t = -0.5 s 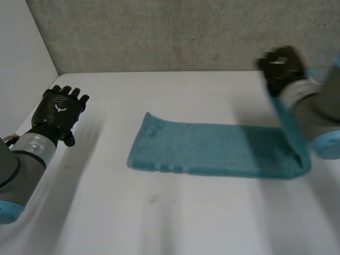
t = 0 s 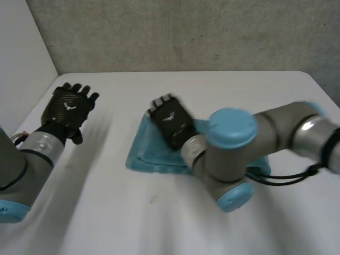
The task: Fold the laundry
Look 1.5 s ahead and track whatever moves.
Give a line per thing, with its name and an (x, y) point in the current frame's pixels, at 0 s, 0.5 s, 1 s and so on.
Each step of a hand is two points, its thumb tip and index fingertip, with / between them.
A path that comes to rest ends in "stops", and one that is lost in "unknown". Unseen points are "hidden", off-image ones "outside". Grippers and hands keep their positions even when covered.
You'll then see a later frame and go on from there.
teal towel: (198, 147) (200, 148) (184, 143) (181, 146)
left hand: (79, 142)/(97, 95) (157, 147)/(178, 103) (116, 142)/(129, 93) (150, 139)/(161, 91)
right hand: (162, 134)/(149, 112) (262, 170)/(255, 152) (182, 130)/(168, 111) (192, 139)/(179, 102)

